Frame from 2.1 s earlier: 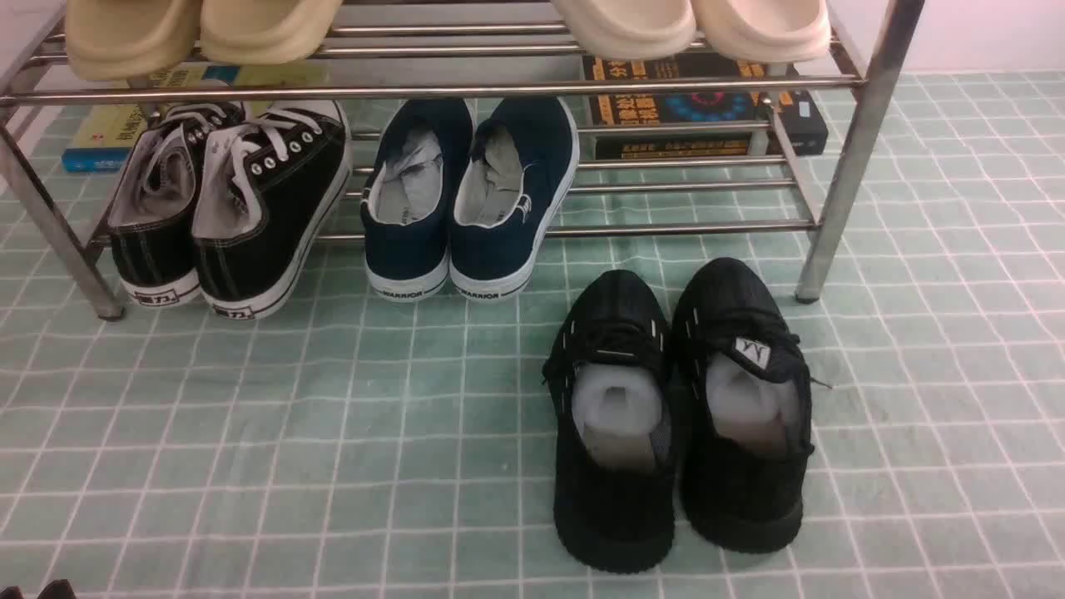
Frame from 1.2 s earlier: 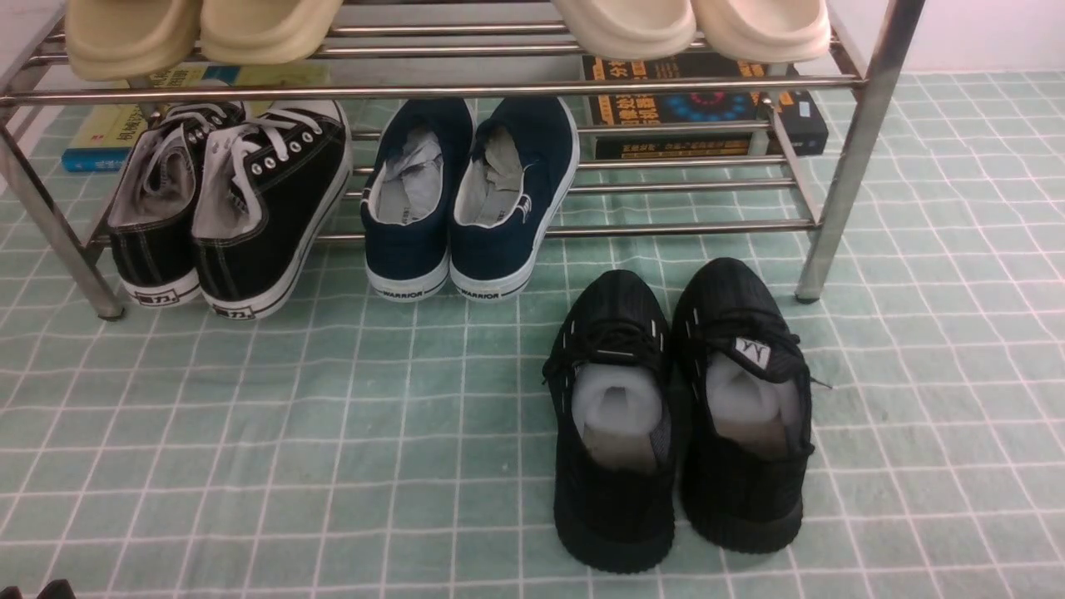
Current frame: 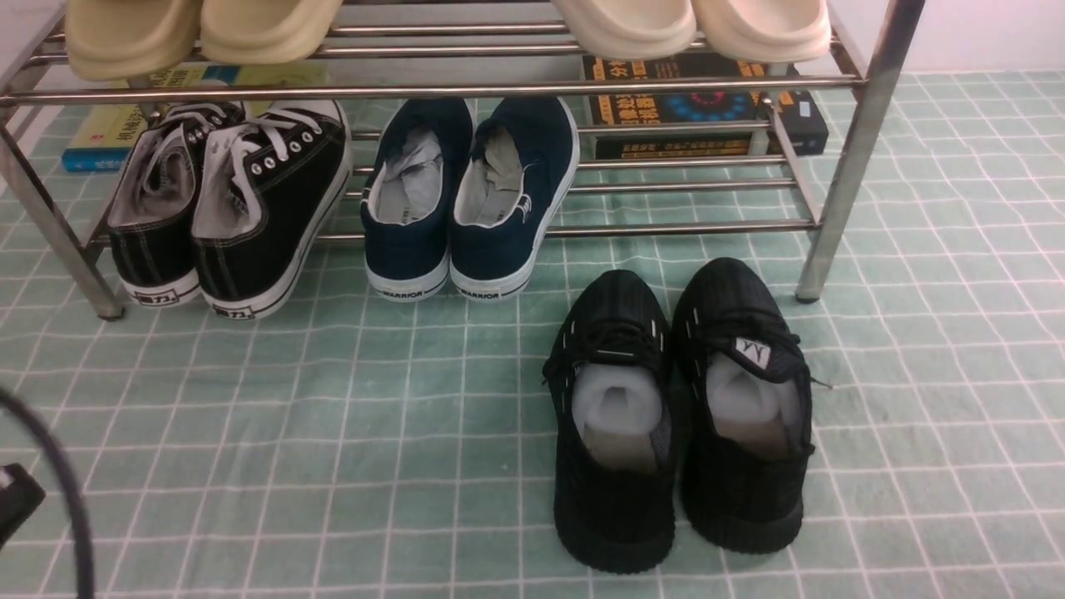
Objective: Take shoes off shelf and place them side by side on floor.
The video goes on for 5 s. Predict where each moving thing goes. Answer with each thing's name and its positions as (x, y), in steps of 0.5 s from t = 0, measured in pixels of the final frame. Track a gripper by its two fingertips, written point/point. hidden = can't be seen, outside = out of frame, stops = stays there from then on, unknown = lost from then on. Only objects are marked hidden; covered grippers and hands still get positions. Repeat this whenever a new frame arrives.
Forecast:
black canvas sneaker with white laces: (168, 201) (168, 201) (168, 201) (169, 204) (170, 206) (147, 275) (119, 361) (91, 448) (77, 462) stops
robot's left gripper: (19, 492)/(19, 492) outside (39, 242)/(43, 240) (70, 202)/(118, 187) (105, 237)/(138, 226) (53, 236)/(55, 235) outside outside outside outside (11, 320)/(68, 295)

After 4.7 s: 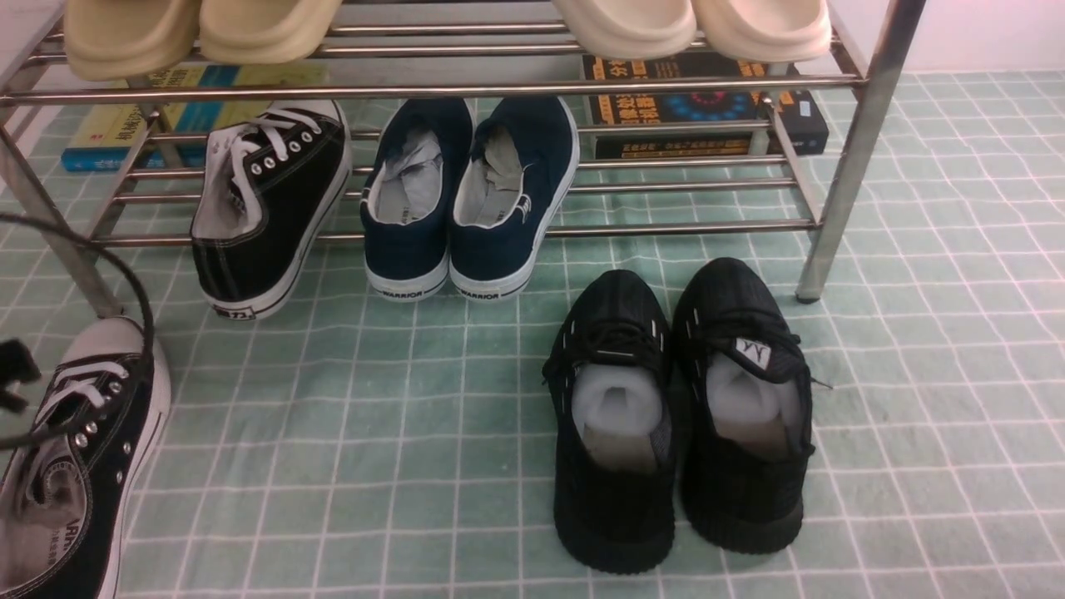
black canvas sneaker with white laces: (268, 205) (268, 205) (268, 205) (269, 206) (235, 216) (157, 343) (160, 369) (184, 381) (203, 442) (210, 436) (218, 461)
robot's left gripper: outside (78, 267)/(139, 239) (153, 226)/(208, 201) (190, 239)/(231, 218) (204, 269)/(207, 268) (68, 384)/(71, 383) (89, 433)/(92, 431) (122, 434)/(126, 433) (136, 506)/(140, 504) (140, 491)/(147, 488) (96, 493)/(154, 476)

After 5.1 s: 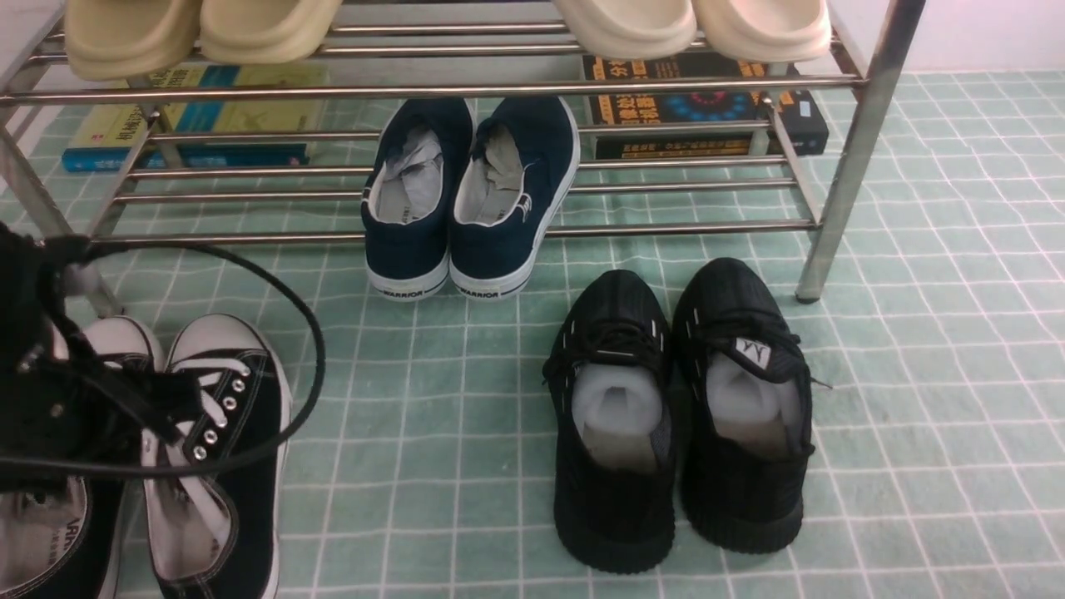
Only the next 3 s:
robot's left gripper: (64, 474)/(125, 460) (14, 518)/(14, 518) (73, 465)/(73, 465) (86, 509)/(89, 510) (47, 597)/(52, 597) outside outside

